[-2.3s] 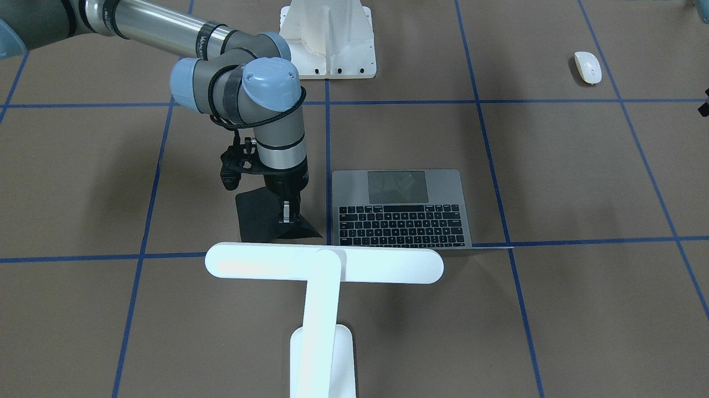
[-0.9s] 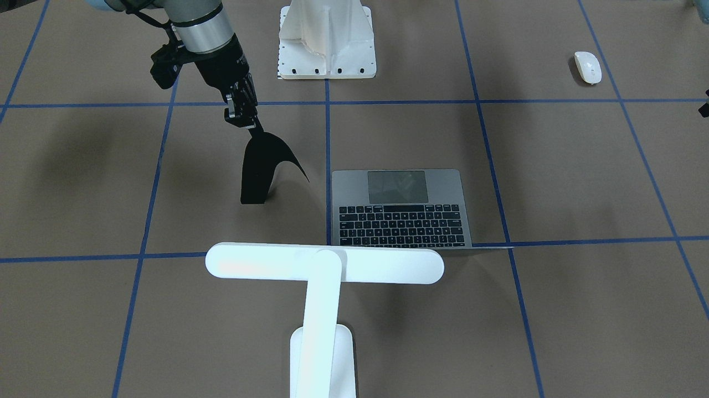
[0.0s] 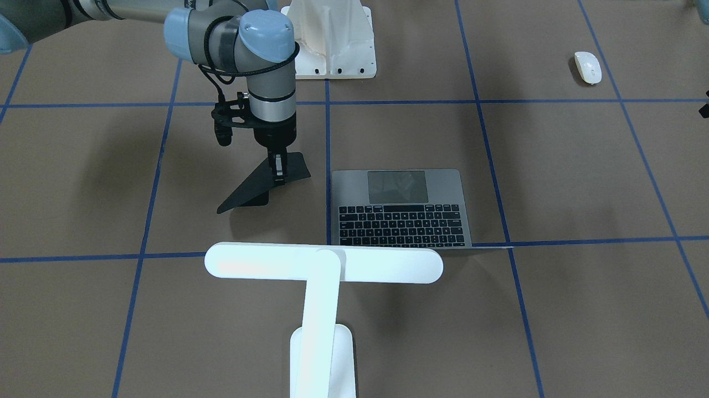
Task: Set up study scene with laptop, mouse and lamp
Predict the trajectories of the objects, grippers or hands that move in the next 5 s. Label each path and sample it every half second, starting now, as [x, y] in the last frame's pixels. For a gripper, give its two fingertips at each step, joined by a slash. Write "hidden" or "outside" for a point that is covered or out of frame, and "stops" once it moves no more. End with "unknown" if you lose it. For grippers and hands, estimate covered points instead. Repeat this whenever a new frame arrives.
black mouse pad: [265, 184] [282, 202] [289, 212] [290, 218] stops
robot's left gripper: outside/[702, 117] outside/[702, 117] outside/[702, 117] outside/[702, 117] outside/[702, 117] outside/[703, 120] outside/[700, 116] [706, 105]/[671, 98] [668, 91]/[630, 88] [648, 72]/[612, 74] [642, 68]/[610, 70]
robot's right gripper: [275, 184]/[275, 184] [302, 207]/[302, 207] [301, 227]/[301, 227] [297, 243]/[297, 230] [293, 240]/[284, 211] [246, 208]/[217, 186] [142, 175]/[100, 161] outside outside stops

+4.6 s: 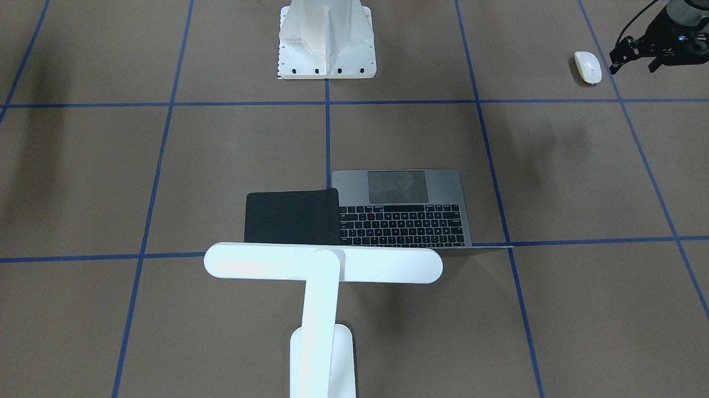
white computer mouse: [587, 67] [587, 67] [587, 67] [587, 67] [587, 67] [587, 67] [587, 67] [582, 66] [575, 64] [568, 62] [526, 78]
robot's left gripper: [647, 70]/[612, 72] [640, 68]/[608, 70] [621, 65]/[592, 68] [614, 64]/[585, 66] [605, 68]/[576, 69] [601, 68]/[572, 69] [595, 68]/[569, 68] [590, 67]/[569, 67] [584, 66]/[565, 64] [572, 64]/[553, 61] [545, 66]/[526, 64]

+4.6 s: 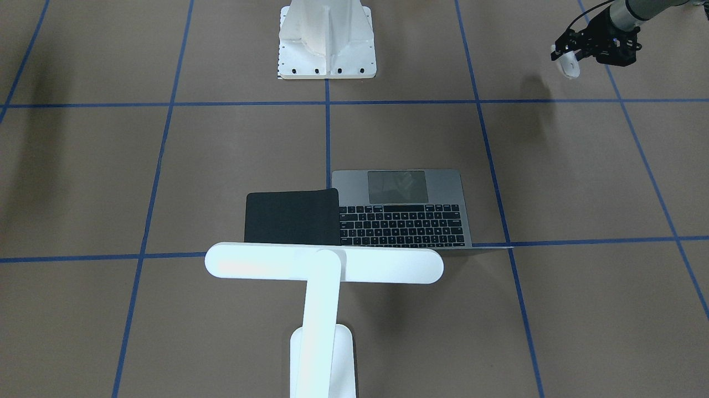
white computer mouse: [566, 62] [515, 83] [464, 103] [413, 124] [372, 159] [332, 193] [292, 227] stops
robot's left gripper: [568, 63]/[549, 60] [537, 70]/[517, 68] [488, 91]/[466, 89] [420, 121]/[395, 121] [347, 172]/[319, 173] [309, 204]/[281, 206] [306, 216]/[278, 217] [309, 207]/[268, 207] [353, 184]/[311, 183] [479, 153]/[436, 146] [650, 141]/[601, 130]

